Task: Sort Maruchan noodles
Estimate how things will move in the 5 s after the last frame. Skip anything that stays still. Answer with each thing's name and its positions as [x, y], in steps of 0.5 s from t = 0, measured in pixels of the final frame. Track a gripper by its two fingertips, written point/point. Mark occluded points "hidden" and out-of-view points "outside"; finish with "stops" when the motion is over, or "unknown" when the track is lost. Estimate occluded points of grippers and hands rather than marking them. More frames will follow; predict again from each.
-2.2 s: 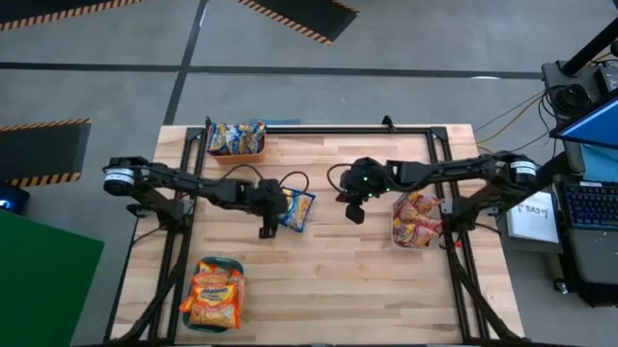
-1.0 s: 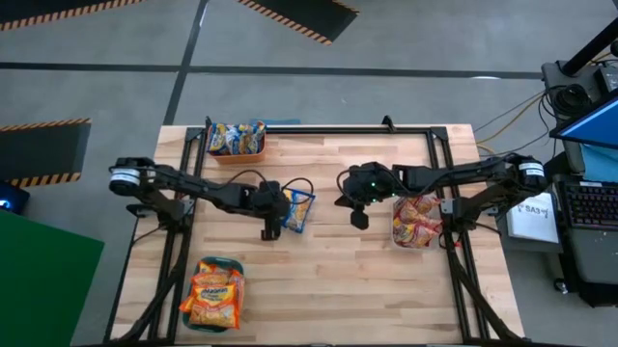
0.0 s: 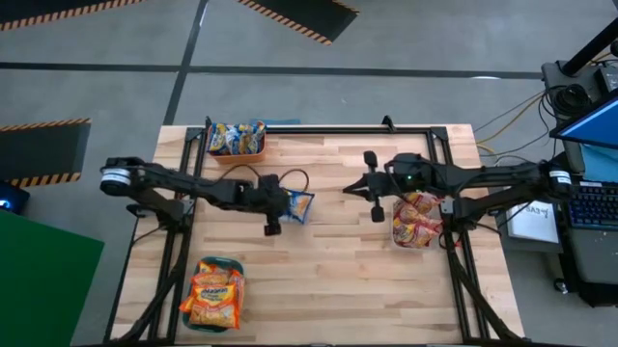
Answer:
blue noodle packet: [294, 206] [269, 142] [250, 132] [248, 134] [247, 138] [247, 138] hidden hidden [248, 138] stops
robot's left gripper: [288, 208]/[288, 209] [274, 151]/[274, 151] [248, 127]/[248, 127] [241, 137]/[242, 139] [248, 105]/[255, 111] [248, 132]/[251, 134] [249, 133]/[251, 134] [258, 136]/[260, 138] [248, 160]/[248, 163] [237, 169]/[238, 171] [242, 176]/[243, 179]
robot's right gripper: [343, 191]/[343, 191] [346, 189]/[346, 189] [346, 189]/[346, 189] [346, 190]/[346, 190] [346, 190]/[346, 190] [346, 190]/[346, 190] [346, 190]/[346, 190] [363, 193]/[363, 193] [388, 195]/[388, 195] [401, 196]/[401, 196] [389, 197]/[389, 197]

